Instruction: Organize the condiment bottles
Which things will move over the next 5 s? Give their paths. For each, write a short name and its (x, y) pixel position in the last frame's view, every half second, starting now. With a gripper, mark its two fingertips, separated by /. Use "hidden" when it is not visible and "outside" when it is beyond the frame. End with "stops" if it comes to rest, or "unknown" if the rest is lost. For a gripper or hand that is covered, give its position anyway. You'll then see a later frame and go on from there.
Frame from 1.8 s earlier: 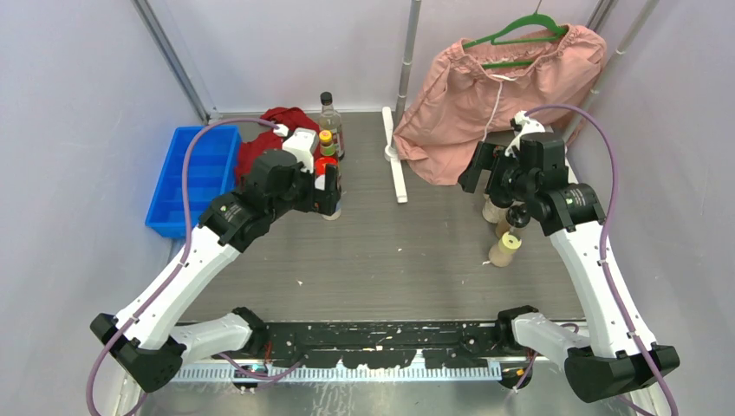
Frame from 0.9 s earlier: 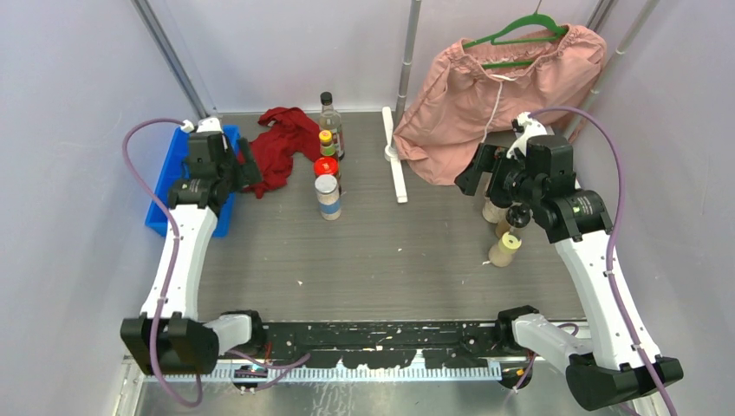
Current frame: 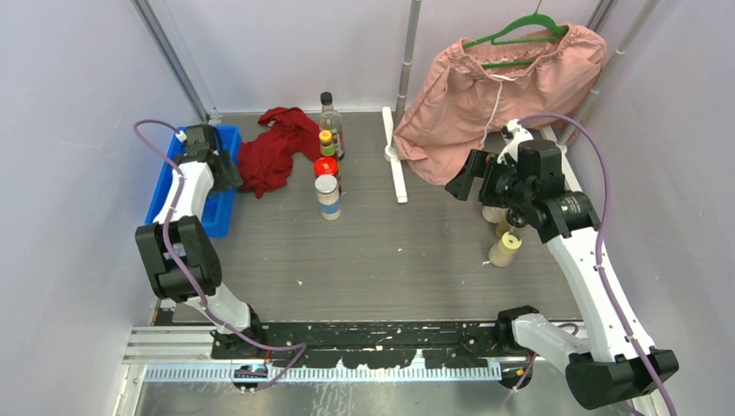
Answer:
blue divided plastic bin: (194, 180) (194, 180) (200, 179) (207, 182) (219, 178) (231, 174) (267, 176) (335, 188) (349, 224) (371, 246) (373, 248)
robot's left gripper: (208, 199)/(232, 188) (210, 206)/(228, 198) (230, 201)/(232, 200) (221, 192)/(224, 190) (207, 178)/(210, 176) (234, 173)/(237, 172) (254, 170)/(257, 169) (299, 196)/(301, 197) (316, 225)/(318, 226) (357, 263)/(359, 265) (358, 279)/(361, 281)
robot's right gripper: (448, 186)/(479, 191) (444, 186)/(474, 191) (445, 186)/(476, 190) (448, 190)/(478, 194) (446, 195)/(476, 199) (447, 197)/(476, 200) (448, 191)/(477, 194) (453, 174)/(484, 176) (462, 164)/(495, 167) (461, 176)/(494, 179) (458, 193)/(490, 196)

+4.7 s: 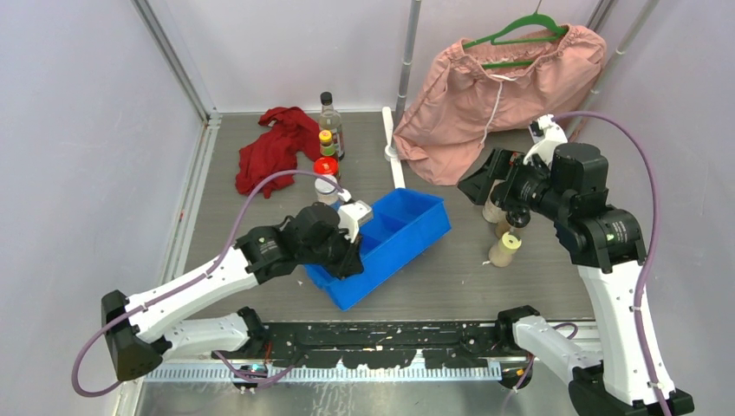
blue divided plastic bin: (377, 247) (370, 250) (363, 252) (362, 253) (362, 253) (362, 253) (362, 253) (368, 245) (375, 237) (380, 244) (384, 244)
robot's left gripper: (359, 266)/(362, 268) (357, 291)/(360, 293) (359, 297)/(361, 300) (349, 290)/(373, 313) (333, 249)/(371, 267) (280, 246)/(323, 249) stops
robot's right gripper: (461, 183)/(493, 186) (455, 202)/(487, 206) (445, 217)/(476, 221) (429, 210)/(459, 211) (417, 211)/(448, 203) (404, 202)/(433, 193) (397, 220)/(419, 212) (411, 228)/(416, 226) (433, 239)/(439, 238) (441, 252)/(447, 251) (443, 254)/(449, 254)

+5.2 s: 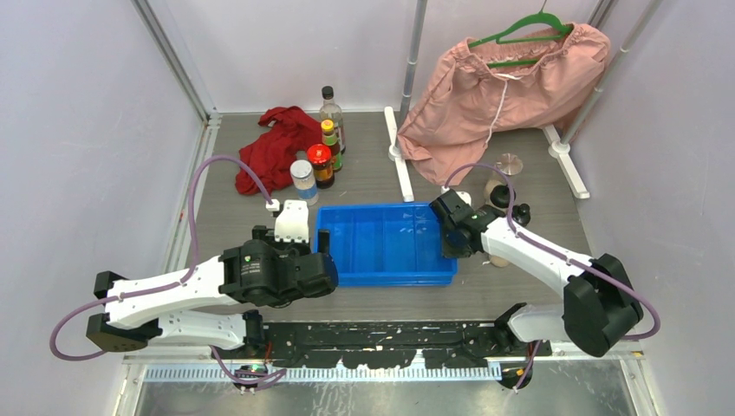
robot's left gripper: (278, 250)/(320, 253) (279, 252)/(321, 255) (281, 254)/(323, 256) (283, 241)/(326, 243) (278, 184)/(325, 194) (285, 145)/(328, 149) (305, 125)/(338, 130) (316, 103)/(346, 108) (310, 96)/(339, 99) (323, 102)/(342, 104) (327, 98)/(338, 99)
robot's right gripper: (447, 255)/(453, 255) (446, 260)/(452, 260) (439, 262)/(454, 262) (436, 228)/(472, 231) (439, 168)/(478, 172) (442, 181)/(482, 180) (433, 195)/(470, 192) (424, 201)/(460, 197) (418, 204)/(453, 200) (413, 207)/(447, 203) (410, 211)/(444, 206)

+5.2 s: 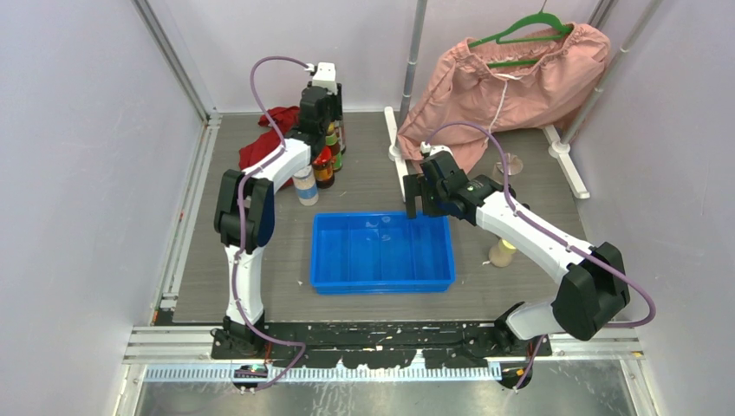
tall clear bottle with black cap: (332, 121) (334, 121) (336, 122) (348, 130) (363, 141) (366, 154) (370, 182) (363, 195) (361, 202) (364, 208) (363, 214)
robot's left gripper: (326, 98)/(337, 98) (326, 97)/(337, 98) (330, 98)/(341, 99) (344, 102)/(355, 104) (367, 113)/(378, 117) (368, 115)/(380, 121) (376, 143)/(390, 151) (357, 160)/(372, 164) (358, 163)/(373, 164) (359, 174)/(373, 175) (356, 183)/(371, 184)
robot's right gripper: (410, 211)/(443, 206) (408, 214)/(441, 210) (406, 217)/(438, 214) (404, 218)/(436, 215) (404, 215)/(436, 214) (411, 214)/(444, 213) (426, 202)/(462, 203) (436, 206)/(473, 207) (442, 205)/(480, 206) (445, 213)/(482, 214) (446, 217)/(483, 219)

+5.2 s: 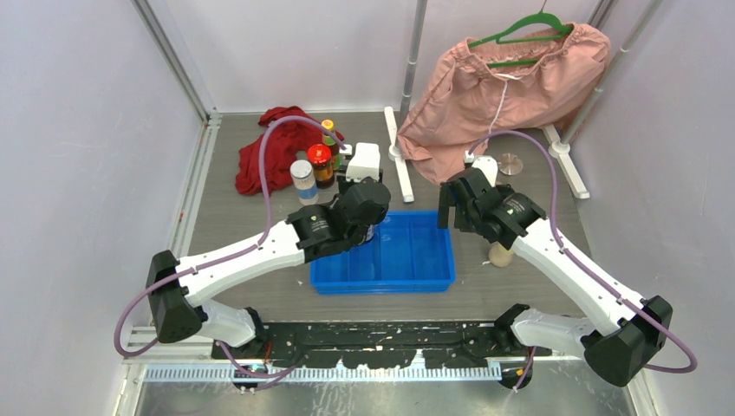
robot's left gripper: (358, 183)/(372, 184) (361, 182)/(376, 184) (361, 187)/(375, 188) (361, 190)/(375, 191) (363, 194)/(376, 195) stops

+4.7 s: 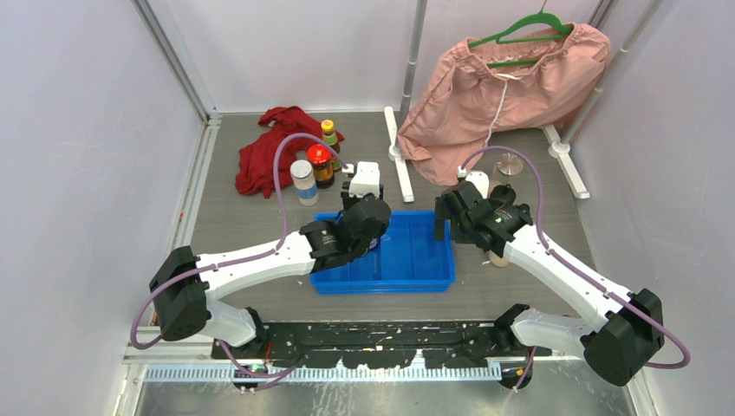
robot's left gripper: (359, 195)/(373, 196) (359, 196)/(372, 196) (359, 196)/(372, 196) (358, 196)/(372, 197) (355, 196)/(373, 198) (351, 197)/(374, 198) (346, 194)/(373, 196) (344, 173)/(378, 176) (320, 149)/(359, 152) (304, 170)/(343, 174) (313, 180)/(348, 187)
robot's right gripper: (441, 231)/(477, 232) (441, 231)/(476, 232) (441, 232)/(476, 232) (440, 233)/(476, 233) (440, 234)/(476, 235) (440, 234)/(475, 235) (440, 234)/(476, 235) (440, 234)/(476, 235) (444, 206)/(482, 207) (494, 160)/(531, 172) (481, 166)/(515, 173)

